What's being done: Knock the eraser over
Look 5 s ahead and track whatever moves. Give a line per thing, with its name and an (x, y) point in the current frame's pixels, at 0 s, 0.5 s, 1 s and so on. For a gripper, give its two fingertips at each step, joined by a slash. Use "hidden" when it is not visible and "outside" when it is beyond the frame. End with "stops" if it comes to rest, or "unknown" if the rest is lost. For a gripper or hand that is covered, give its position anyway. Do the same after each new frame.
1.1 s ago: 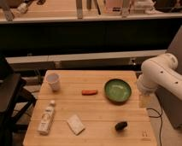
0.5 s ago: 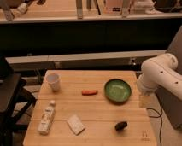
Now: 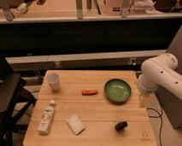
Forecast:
robot's right gripper: (141, 108)/(136, 87) (141, 115)/(135, 94) (139, 117)/(133, 96) (139, 121)/(133, 100) (138, 124)/(131, 102) (137, 125)/(129, 103) (136, 127)/(128, 105) (133, 123)/(129, 113) (129, 119)/(129, 118) (127, 120)/(127, 119) (126, 122)/(126, 120)

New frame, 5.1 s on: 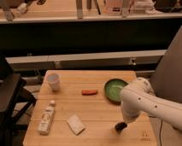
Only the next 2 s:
robot's right gripper: (126, 122)/(125, 121) (124, 123)/(124, 122) (124, 124)/(123, 122) stops

